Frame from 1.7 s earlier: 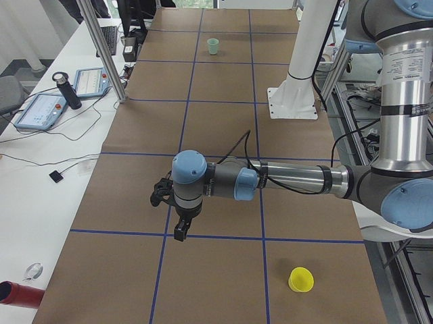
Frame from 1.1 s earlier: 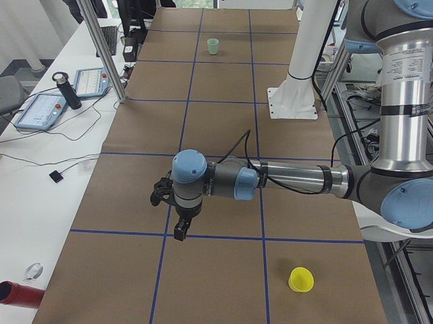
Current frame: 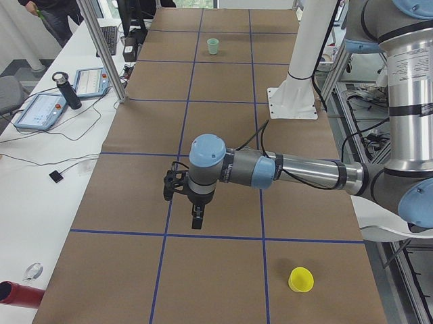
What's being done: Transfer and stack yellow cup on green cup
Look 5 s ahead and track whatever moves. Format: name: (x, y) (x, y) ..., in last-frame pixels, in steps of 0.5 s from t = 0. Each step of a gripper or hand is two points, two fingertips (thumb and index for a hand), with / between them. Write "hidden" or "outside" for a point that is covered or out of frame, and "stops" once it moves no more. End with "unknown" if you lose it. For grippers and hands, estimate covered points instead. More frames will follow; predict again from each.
human hand on the left: (37, 9)/(37, 16) (31, 16)/(30, 22) (24, 22)/(24, 29) (23, 31)/(23, 39) (26, 43)/(28, 53) (24, 37)/(27, 47) (22, 29)/(24, 36) outside outside outside (35, 64)/(39, 70)
human hand on the right: outside outside (66, 29)/(70, 33) outside outside outside (37, 36)/(42, 41) (49, 49)/(51, 57) (51, 56)/(53, 62) (51, 62)/(53, 66) (41, 64)/(45, 67)
robot's left gripper: (192, 228)/(197, 204) (224, 206)/(217, 183) (239, 206)/(223, 188) (247, 208)/(227, 197) (270, 216)/(246, 213) (286, 226)/(262, 229) (291, 238)/(267, 245) (301, 241)/(280, 251) (302, 252)/(281, 262) (304, 266)/(283, 276) (307, 279)/(285, 289)

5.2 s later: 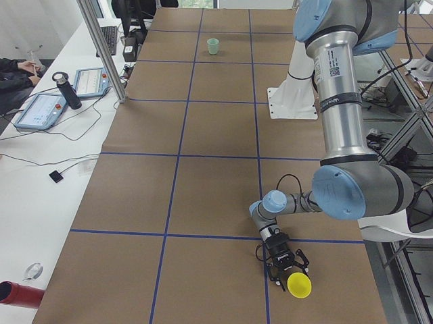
yellow cup: (298, 284) (297, 288) (296, 291) (304, 296) (302, 294) (243, 258) (184, 221) (158, 190) (148, 160) (143, 131) (159, 105)
human hand on the right: (36, 65)/(41, 68) (44, 62)/(48, 66) (52, 59)/(53, 63) outside outside outside (52, 61)/(53, 63) outside outside outside outside
robot's left gripper: (308, 281)/(286, 291) (309, 284)/(287, 294) (308, 293)/(290, 300) (319, 303)/(300, 311) (321, 299)/(300, 305) (268, 283)/(248, 284) (198, 243)/(183, 240) (144, 186)/(135, 181) (133, 156)/(131, 147) (143, 128)/(148, 118) (154, 111)/(160, 102)
robot's right gripper: (224, 1)/outside (224, 1)/outside (224, 1)/outside (224, 1)/outside (224, 1)/outside (224, 1)/outside (223, 1)/outside (223, 1)/outside (223, 2)/outside (221, 2)/outside (212, 6)/(213, 2)

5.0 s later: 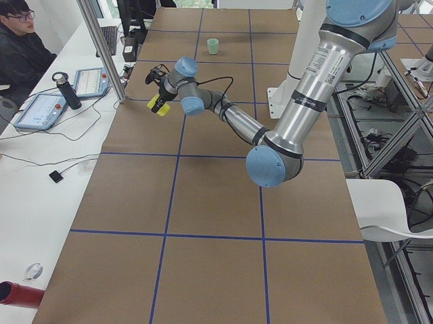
yellow cup: (158, 105) (169, 101) (180, 97) hidden hidden hidden hidden hidden hidden hidden hidden
robot's left gripper: (153, 112)/(159, 103) (167, 104)/(175, 96) (179, 101)/(188, 93) (186, 94)/(195, 87) (198, 88)/(208, 81) (205, 85)/(215, 78) (209, 82)/(220, 76) (209, 82)/(220, 76) (209, 82)/(219, 76) (211, 81)/(221, 75) (211, 78)/(221, 72)
robot's right gripper: (213, 4)/(214, 1) (198, 18)/(198, 15) (192, 38)/(191, 35) (191, 51)/(191, 49) (194, 60)/(195, 59) (199, 62)/(200, 64) (205, 68)/(206, 69) (209, 71)/(210, 72) (212, 71)/(213, 73) stops

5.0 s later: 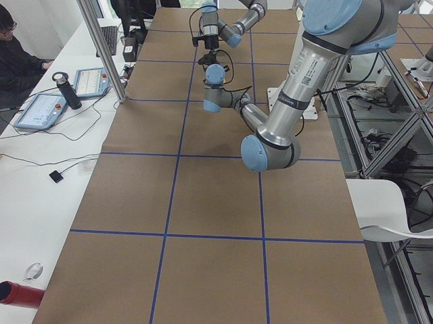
yellow cup: hidden hidden hidden hidden hidden (219, 75) (207, 62) (194, 50) (188, 39) (198, 34) (207, 30)
robot's left gripper: (211, 78)/(221, 72) (211, 79)/(221, 72) (211, 78)/(221, 72) (212, 78)/(222, 72) (211, 79)/(223, 71) (211, 78)/(224, 68) (211, 78)/(224, 67) (210, 80)/(222, 69) (198, 86)/(209, 74) (184, 93)/(194, 80) (171, 101)/(181, 87)
robot's right gripper: (214, 73)/(214, 74) (215, 74)/(215, 74) (215, 74)/(215, 74) (215, 73)/(215, 73) (217, 72)/(217, 72) (216, 71)/(216, 71) (204, 63)/(204, 63) (189, 46)/(189, 46) (185, 36)/(185, 36) (194, 30)/(194, 30) (205, 26)/(205, 26)

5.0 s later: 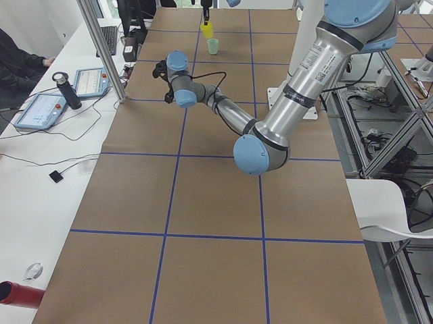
yellow cup: (207, 30) (208, 31) (209, 32) (211, 34) (211, 36) (211, 37) (212, 40) stops
human hand on the left: outside outside (21, 62)/(25, 67) (19, 73)/(23, 77) (15, 79)/(18, 83) (12, 77)/(15, 82) (20, 80)/(23, 85) (28, 83)/(30, 87) (31, 84)/(33, 88) stops
human hand on the right: (52, 59)/(54, 62) (42, 53)/(46, 58) (32, 48)/(39, 53) (32, 50)/(38, 55) (34, 50)/(40, 54) (37, 48)/(43, 50) (43, 50)/(49, 53) (50, 52)/(55, 55) stops
robot's left gripper: (172, 100)/(182, 86) (164, 106)/(176, 94) (164, 107)/(175, 95) (163, 107)/(175, 95) (163, 108)/(175, 96) (163, 108)/(175, 96) (163, 108)/(175, 96) (155, 111)/(166, 99) (132, 125)/(147, 113) (104, 161)/(123, 147) (118, 207)/(134, 188)
robot's right gripper: (204, 27)/(204, 26) (207, 27)/(207, 27) (207, 29)/(207, 28) (208, 31)/(208, 30) (209, 32)/(209, 32) (209, 34)/(209, 33) (209, 35)/(208, 32) (206, 28)/(205, 21) (204, 19)/(204, 12) (207, 10)/(207, 4) (212, 4)/outside

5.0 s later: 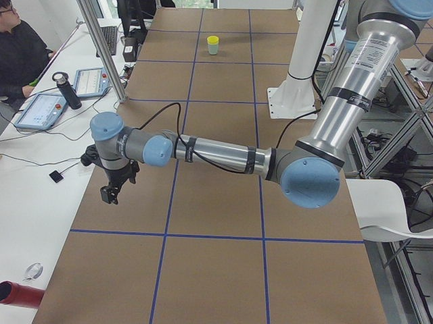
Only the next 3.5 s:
human hand on the left: (32, 86)/(34, 90) (33, 79)/(37, 82) (34, 71)/(40, 73) (35, 65)/(42, 67) (37, 66)/(44, 68) (39, 67)/(45, 68) stops
human hand on the right: (51, 53)/(56, 56) (49, 53)/(49, 56) (47, 53)/(41, 57) (45, 53)/(36, 57) (46, 54)/(38, 59) (46, 55)/(39, 61) (47, 55)/(41, 62) (47, 56)/(42, 63)
robot's left gripper: (117, 204)/(133, 185) (132, 238)/(148, 217) (147, 254)/(161, 232) (170, 235)/(180, 212) (183, 232)/(192, 209) (190, 237)/(198, 213) stops

